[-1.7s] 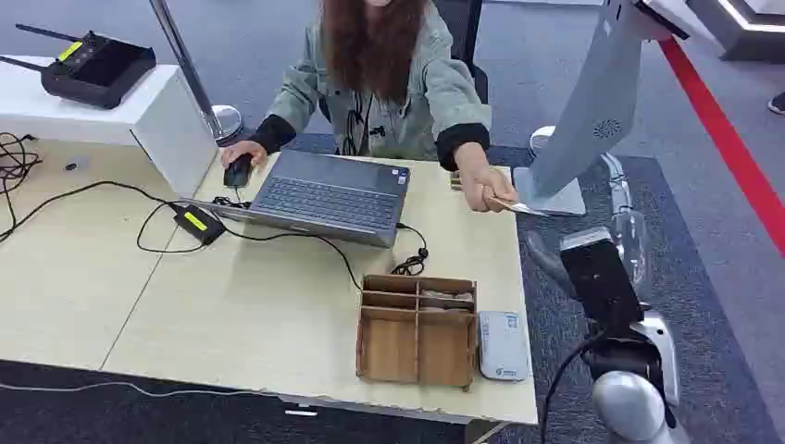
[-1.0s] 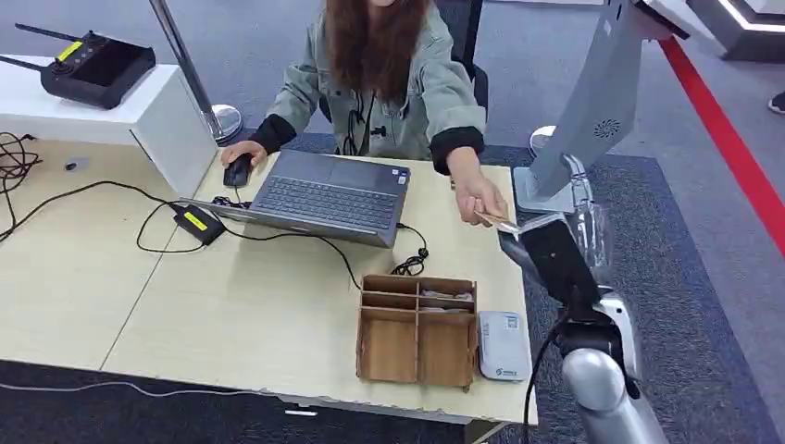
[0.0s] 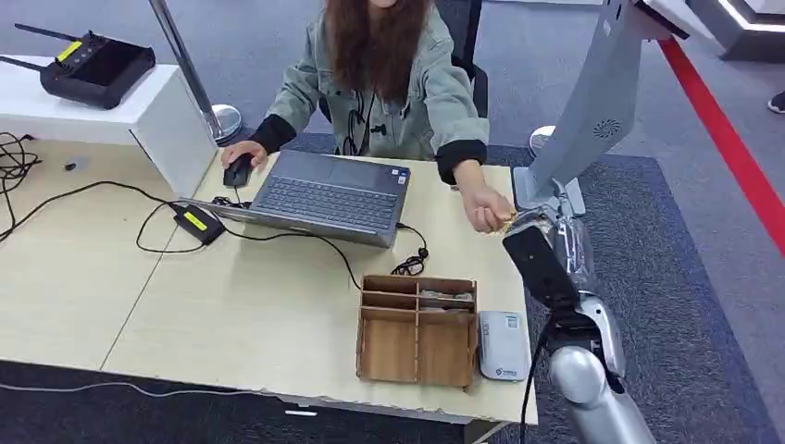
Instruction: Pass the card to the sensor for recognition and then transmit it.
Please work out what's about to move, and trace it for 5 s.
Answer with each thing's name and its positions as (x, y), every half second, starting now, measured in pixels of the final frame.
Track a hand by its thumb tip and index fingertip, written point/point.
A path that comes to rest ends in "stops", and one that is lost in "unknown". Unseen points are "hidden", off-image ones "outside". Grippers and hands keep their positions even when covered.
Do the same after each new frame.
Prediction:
yellow card: (518, 220) (525, 249) (532, 278) (540, 308) (525, 324) (516, 333) (506, 341) (502, 345) (522, 346) (548, 347) (571, 308)
robot hand: (515, 227)/(518, 216) (525, 257)/(526, 246) (534, 287)/(534, 276) (543, 316)/(542, 305) (530, 330)/(529, 319) (521, 338)/(521, 327) (511, 344)/(513, 333) (508, 348)/(511, 337) (522, 349)/(524, 337) (539, 351)/(542, 336) (561, 313)/(565, 298)
human hand on the right: (509, 217)/(498, 227) outside outside outside outside outside outside outside outside outside (424, 146)/(429, 152)

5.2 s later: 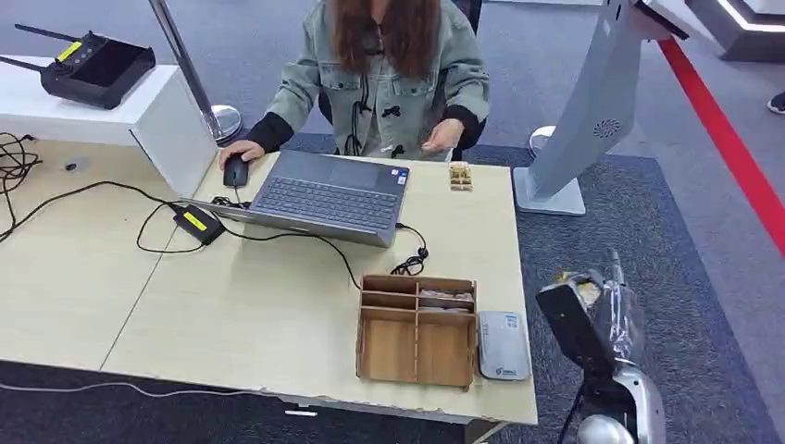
yellow card: (580, 288) (550, 195) (518, 141) (476, 142) (453, 153) (461, 175) stops
robot hand: (570, 294)/(575, 280) (552, 202)/(556, 187) (521, 148)/(526, 135) (471, 164)/(496, 130) (452, 201)/(504, 122) (464, 255)/(508, 162) (456, 296)/(485, 213) (448, 301)/(475, 230) (444, 304)/(464, 248) (440, 307)/(453, 265) (436, 309)/(446, 274)
human hand on the right: (424, 146)/(429, 152) (488, 133)/(483, 144) (514, 129)/(503, 141) (477, 133)/(473, 142) (456, 144)/(463, 152) (449, 152)/(455, 159) (421, 135)/(428, 144) outside outside outside outside

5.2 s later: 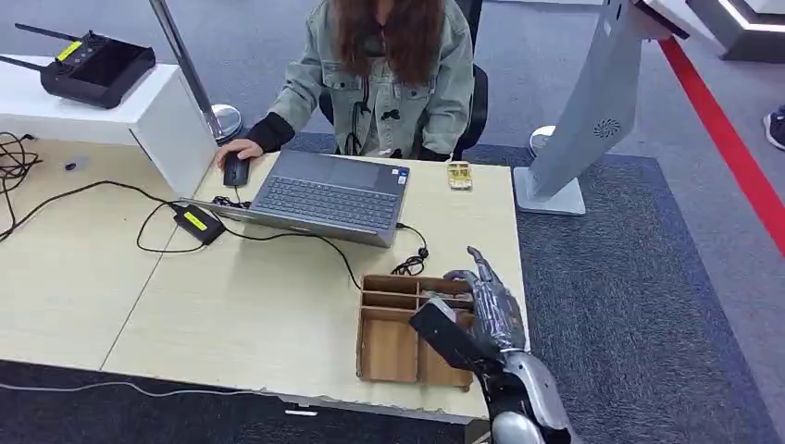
robot hand: (435, 310)/(444, 276) (436, 309)/(444, 281) (437, 308)/(445, 287) (438, 307)/(445, 292) (439, 305)/(446, 296) (439, 304)/(446, 295) (440, 304)/(448, 288) (441, 303)/(453, 271) (441, 303)/(453, 269) (443, 303)/(450, 283) (453, 292)/(456, 281)

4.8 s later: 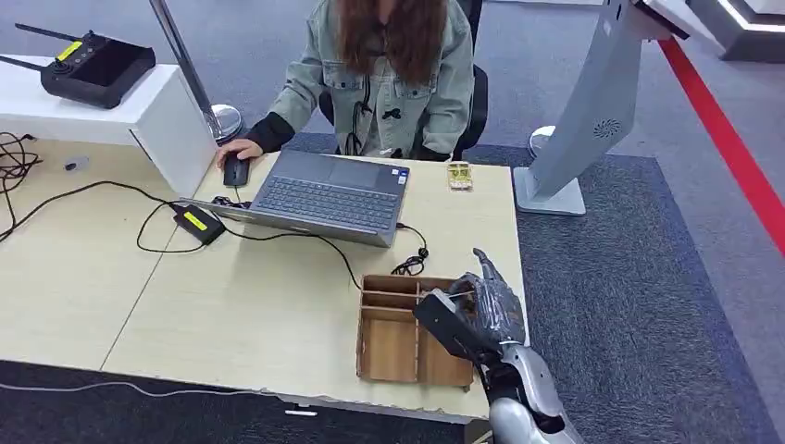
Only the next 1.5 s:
paper banknote: (449, 297) (461, 265) (473, 233) (481, 213)
robot hand: (445, 303)/(449, 293) (465, 275)/(467, 262) (485, 247)/(485, 231) (497, 231)/(495, 212)

